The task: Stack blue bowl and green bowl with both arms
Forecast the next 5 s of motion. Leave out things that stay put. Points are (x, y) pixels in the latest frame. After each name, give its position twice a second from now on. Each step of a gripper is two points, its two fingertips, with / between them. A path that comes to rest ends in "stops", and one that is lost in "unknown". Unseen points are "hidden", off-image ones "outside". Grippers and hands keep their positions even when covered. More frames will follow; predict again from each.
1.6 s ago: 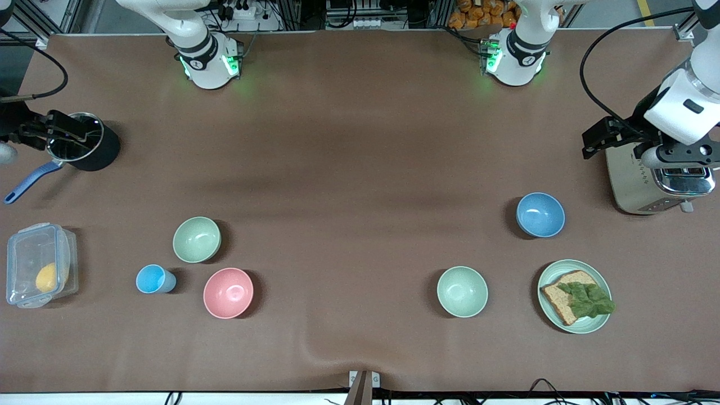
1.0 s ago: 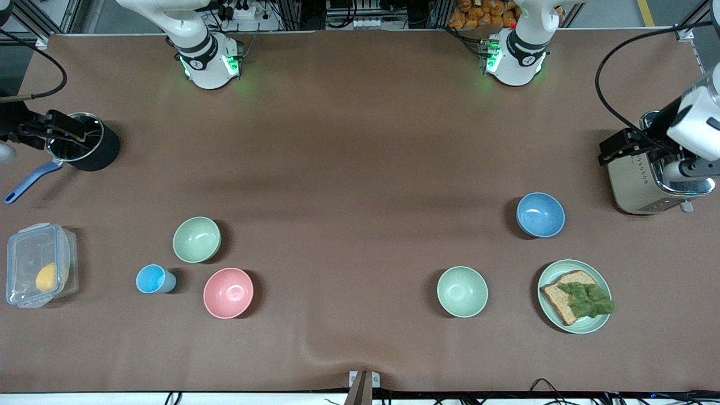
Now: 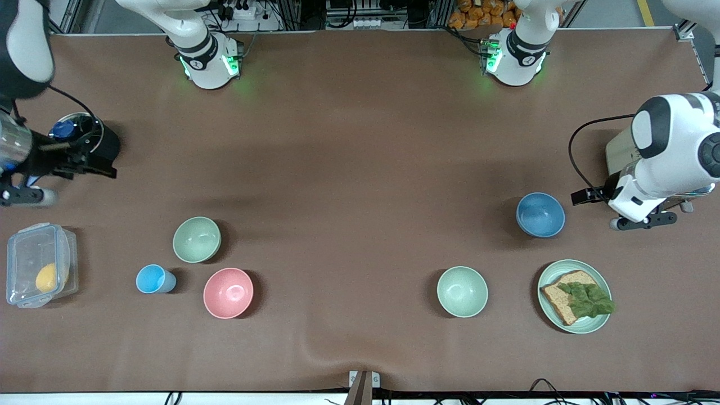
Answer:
green bowl: (197, 240) (197, 240) (197, 240) (197, 240) (204, 241) (250, 240) (298, 238) (344, 235) (372, 233) (382, 234) (382, 234)
blue bowl: (540, 215) (540, 215) (540, 215) (540, 215) (541, 215) (545, 217) (548, 220) (549, 221) (524, 218) (490, 217) (471, 218)
robot's left gripper: (574, 203)/(607, 198) (557, 214)/(586, 209) (552, 216)/(577, 212) (556, 216)/(572, 214) (559, 216)/(566, 215) (564, 218)/(565, 218) (574, 224)/(575, 224) (574, 219)/(576, 219) (549, 216)/(551, 216) (512, 215)/(514, 214) (497, 214)/(498, 214)
robot's right gripper: (75, 176)/(115, 175) (120, 215)/(154, 213) (160, 233)/(188, 234) (174, 241)/(199, 243) (187, 242)/(191, 242) (207, 239)/(209, 240) (260, 236)/(262, 237) (332, 223)/(333, 223) (359, 221)/(360, 222) (366, 221)/(372, 226) (344, 224)/(362, 245)

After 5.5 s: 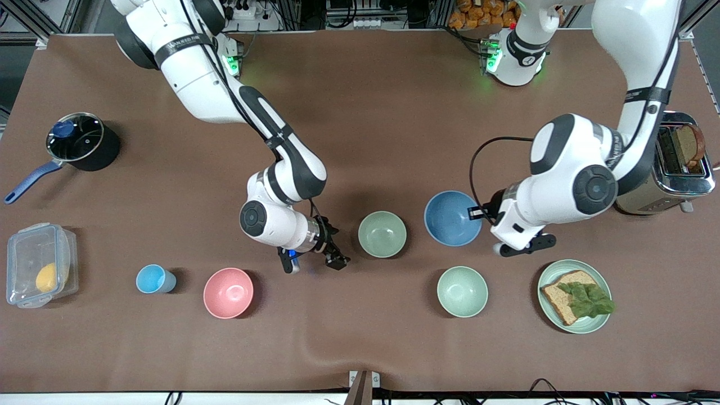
blue bowl: (453, 218) (429, 221) (406, 225) (393, 228) (389, 229) (384, 230) stops
robot's left gripper: (475, 214)/(476, 213) (452, 215)/(453, 215) (427, 219)/(428, 219) (414, 221)/(415, 221) (406, 222)/(407, 222) (404, 224)/(406, 224) (402, 225)/(403, 224) (401, 225)/(403, 225) (392, 232)/(414, 225) (431, 239)/(463, 228) (520, 194)/(562, 186)
robot's right gripper: (338, 233)/(348, 260) (344, 233)/(353, 260) (344, 234)/(353, 261) (343, 234)/(352, 261) (343, 235)/(352, 261) (343, 235)/(351, 261) (343, 235)/(352, 261) (340, 236)/(349, 262) (331, 239)/(341, 264) (305, 236)/(319, 263) (194, 219)/(220, 235)

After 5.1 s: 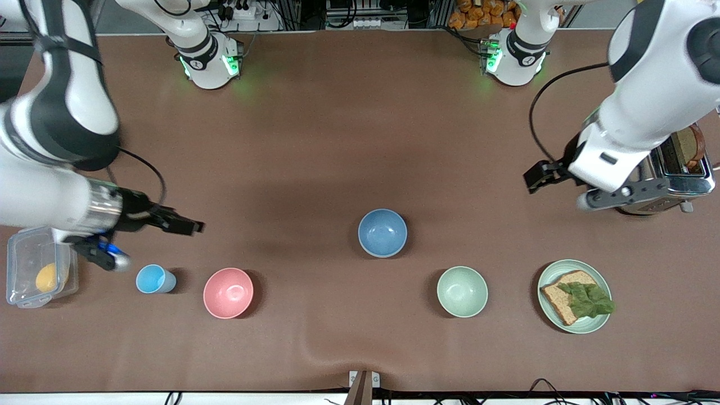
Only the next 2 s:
robot's left gripper: (531, 190)/(574, 182) (585, 165)/(634, 163) (592, 157)/(640, 154) (585, 146)/(631, 143) (588, 145)/(634, 142)
robot's right gripper: (173, 213)/(201, 226) (83, 173)/(121, 173) (29, 156)/(73, 154) (24, 143)/(70, 145) (25, 143)/(71, 144)

